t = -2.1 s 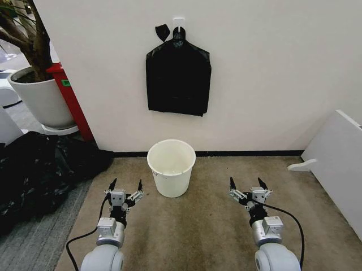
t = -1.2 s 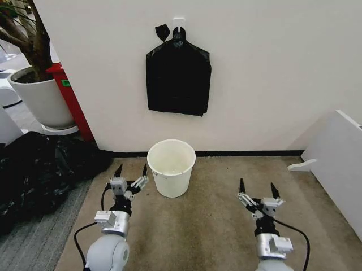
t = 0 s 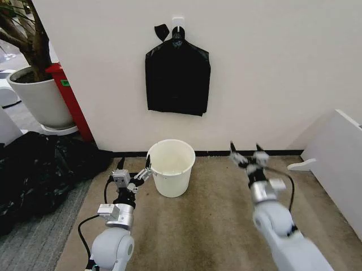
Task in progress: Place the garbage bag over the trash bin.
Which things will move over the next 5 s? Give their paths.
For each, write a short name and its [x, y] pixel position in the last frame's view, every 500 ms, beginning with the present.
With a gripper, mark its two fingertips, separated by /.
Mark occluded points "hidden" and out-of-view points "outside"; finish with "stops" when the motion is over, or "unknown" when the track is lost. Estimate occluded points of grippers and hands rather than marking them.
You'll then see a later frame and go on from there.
robot's left gripper: [124, 158]/[148, 157] [119, 162]/[142, 160] [120, 156]/[140, 156] [124, 157]/[145, 156] [122, 160]/[144, 159] [121, 163]/[143, 161] [120, 162]/[142, 161] stops
robot's right gripper: [254, 142]/[232, 142] [219, 102]/[201, 99] [191, 58]/[173, 52] [190, 53]/[172, 48] [185, 40]/[172, 36] [183, 43]/[173, 40] [179, 42]/[179, 42] [180, 42]/[180, 42] [170, 58]/[170, 58] [167, 89]/[167, 89] [173, 97]/[173, 97]

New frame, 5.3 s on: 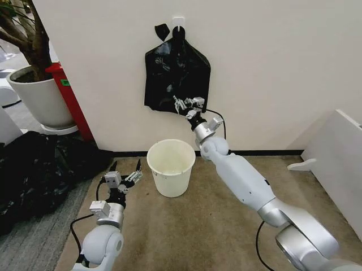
robot's right gripper: [179, 89]/[174, 90] [189, 88]/[177, 85] [185, 82]/[176, 78] [179, 82]/[177, 81] [179, 98]/[179, 98] [175, 116]/[175, 116] [175, 125]/[174, 125] [191, 112]/[186, 113] [216, 111]/[198, 116] [192, 93]/[173, 108] [171, 81]/[157, 100]

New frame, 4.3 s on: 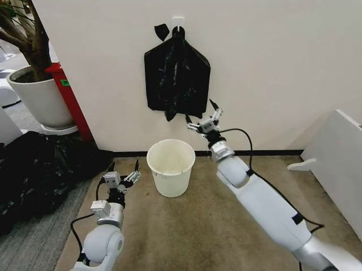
robot's left gripper: [115, 164]/[137, 161] [113, 165]/[135, 162] [112, 165]/[134, 163] [112, 165]/[134, 162] [112, 164]/[134, 161] [117, 143]/[139, 144] [126, 86]/[148, 97] [144, 71]/[164, 78] [155, 69]/[170, 76] [157, 66]/[161, 68] [145, 71]/[145, 71]
robot's right gripper: [209, 100]/[188, 111] [170, 88]/[155, 107] [177, 84]/[167, 97] [193, 94]/[184, 105] [201, 94]/[195, 99] [194, 91]/[194, 92] [177, 84]/[177, 84] [180, 84]/[180, 84] [177, 84]/[177, 84] [180, 87]/[180, 87] [190, 92]/[190, 92]

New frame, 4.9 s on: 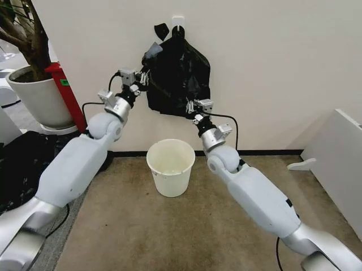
black garbage bag: [176, 78] [173, 109] [171, 135] [172, 139] [171, 140] [170, 149] [172, 151] [171, 154] [168, 159] [169, 161] [170, 163]
robot's left gripper: [149, 65]/[149, 65] [140, 106]/[140, 106] [145, 117]/[145, 117] [144, 113]/[144, 114] [146, 122]/[146, 122] [152, 138]/[152, 138] [155, 151]/[155, 151] [148, 150]/[149, 150] [139, 161]/[139, 161] [137, 169]/[137, 169] [141, 169]/[141, 169]
robot's right gripper: [187, 91]/[187, 91] [189, 112]/[189, 112] [196, 125]/[196, 125] [199, 125]/[199, 125] [192, 130]/[192, 130] [188, 144]/[188, 144] [186, 143]/[186, 143] [189, 160]/[189, 160] [192, 175]/[192, 175] [193, 176]/[192, 176] [197, 172]/[197, 172]

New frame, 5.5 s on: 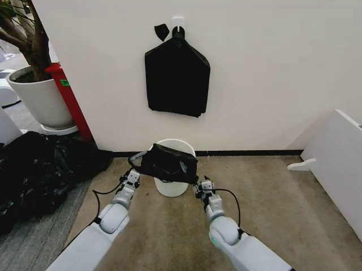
black garbage bag: [168, 164] [168, 164] [167, 164] [167, 164] [167, 164] [173, 166] [181, 169] [186, 172] [188, 174] [186, 176] [183, 177]
white trash bin: [172, 167] [172, 167] [172, 167] [172, 167] [172, 167] [179, 169] [188, 170] [196, 174] [200, 178] [199, 180] [197, 181]
robot's left gripper: [132, 167]/[137, 169] [126, 165]/[140, 174] [118, 138]/[137, 148] [105, 141]/[126, 148] [99, 144]/[120, 149] [99, 146]/[121, 151] [100, 145]/[121, 150] [104, 145]/[125, 150] [105, 148]/[127, 153] [105, 149]/[126, 155] [110, 151]/[130, 157]
robot's right gripper: [203, 177]/[194, 178] [207, 172]/[189, 179] [210, 136]/[194, 137] [204, 141]/[191, 143] [198, 147]/[187, 149] [195, 152]/[192, 153] [207, 153]/[206, 153] [224, 180]/[224, 180] [222, 185]/[222, 184] [228, 184]/[223, 177] [214, 154]/[195, 155]

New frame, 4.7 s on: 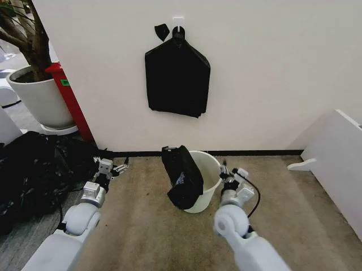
black garbage bag: [183, 177] [184, 177] [184, 176] [185, 175] [187, 174] [189, 173] [188, 174] [185, 170] [181, 163] stops
white trash bin: [197, 181] [197, 181] [197, 181] [197, 181] [195, 181] [194, 181] [195, 181] [190, 179] [180, 174] [180, 166] [182, 162]
robot's left gripper: [105, 150]/[126, 155] [117, 156]/[137, 160] [126, 162]/[145, 166] [139, 164]/[158, 165] [156, 159]/[174, 159] [166, 165]/[184, 166] [169, 168]/[180, 170] [169, 169]/[171, 170] [162, 155]/[162, 156] [163, 143]/[164, 143] [169, 143]/[169, 143]
robot's right gripper: [236, 170]/[225, 162] [197, 156]/[177, 161] [195, 152]/[180, 157] [197, 155]/[193, 156] [202, 156]/[202, 156] [205, 154]/[204, 154] [205, 156]/[205, 156] [206, 157]/[206, 157] [213, 157]/[213, 157] [203, 156]/[197, 159] [210, 150]/[198, 156]

